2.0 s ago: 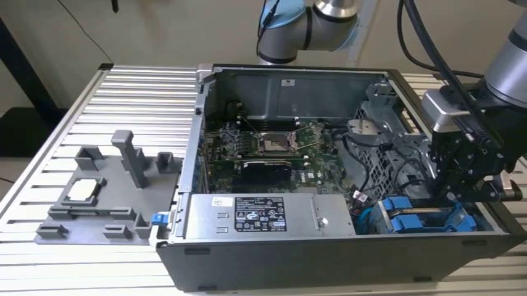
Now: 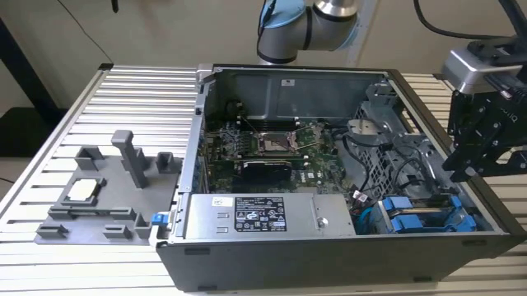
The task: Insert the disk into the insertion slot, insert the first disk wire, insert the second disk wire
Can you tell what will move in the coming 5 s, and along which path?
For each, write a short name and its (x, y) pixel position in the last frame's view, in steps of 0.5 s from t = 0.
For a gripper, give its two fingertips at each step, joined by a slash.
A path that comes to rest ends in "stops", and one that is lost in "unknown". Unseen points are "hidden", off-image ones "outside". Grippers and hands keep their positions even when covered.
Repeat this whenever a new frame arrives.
gripper: (452, 166)/(459, 176) (449, 160)/(456, 170) (453, 153)/(460, 163) (453, 153)/(460, 163) (448, 147)/(455, 157) (443, 140)/(449, 149) (436, 136)/(442, 145) (422, 137)/(428, 145) (417, 138)/(422, 147) (413, 137)/(419, 146) (408, 137)/(414, 146)

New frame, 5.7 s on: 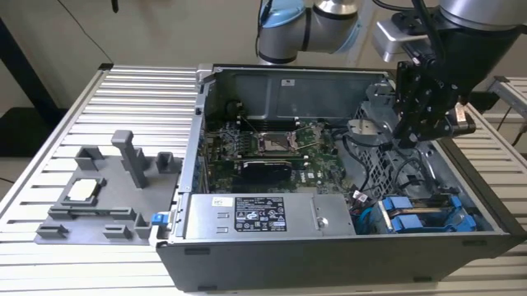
gripper: (400, 136)/(406, 145) (396, 136)/(401, 145) (391, 137)/(397, 145) (386, 137)/(392, 146) (383, 139)/(389, 148) stops

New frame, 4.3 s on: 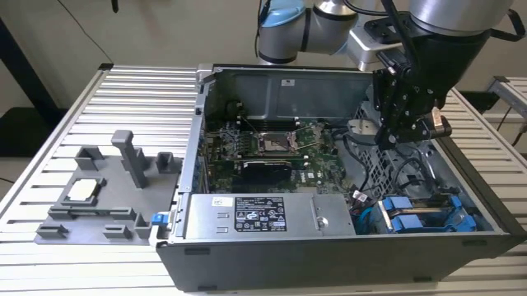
black disk cable: (357, 150) (357, 150) (358, 150) (361, 152) (364, 154) (367, 156) (370, 157) (373, 158) (376, 159) (380, 161) (383, 162)
gripper: (384, 143)/(386, 146) (384, 143)/(386, 146) (384, 143)/(386, 146) (385, 145)/(387, 148) (391, 154)/(393, 157) (397, 161)/(400, 165) (404, 167)/(406, 170) (406, 169)/(408, 173) (409, 170)/(411, 173) (414, 172)/(417, 176) (418, 177)/(421, 181)

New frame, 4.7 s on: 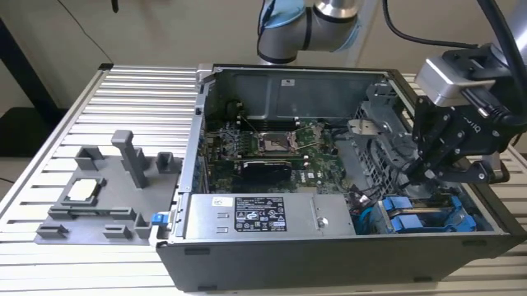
black disk cable: (381, 161) (384, 162) (386, 163) (386, 164) (388, 165) (390, 166) (391, 167) (393, 167) stops
gripper: (416, 174)/(418, 178) (420, 178)/(422, 182) (420, 178)/(422, 182) (421, 180)/(423, 183) (421, 182)/(424, 186) (422, 185)/(425, 189) (423, 186)/(425, 190) (424, 186)/(427, 190) stops

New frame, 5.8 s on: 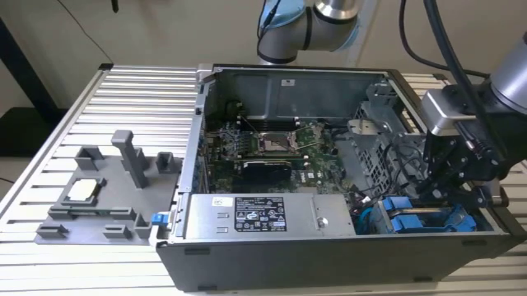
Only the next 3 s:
gripper: (426, 191)/(428, 194) (426, 192)/(428, 196) (426, 192)/(428, 196) (424, 190)/(429, 198) (424, 187)/(430, 200) (427, 183)/(434, 196) (433, 175)/(441, 188)

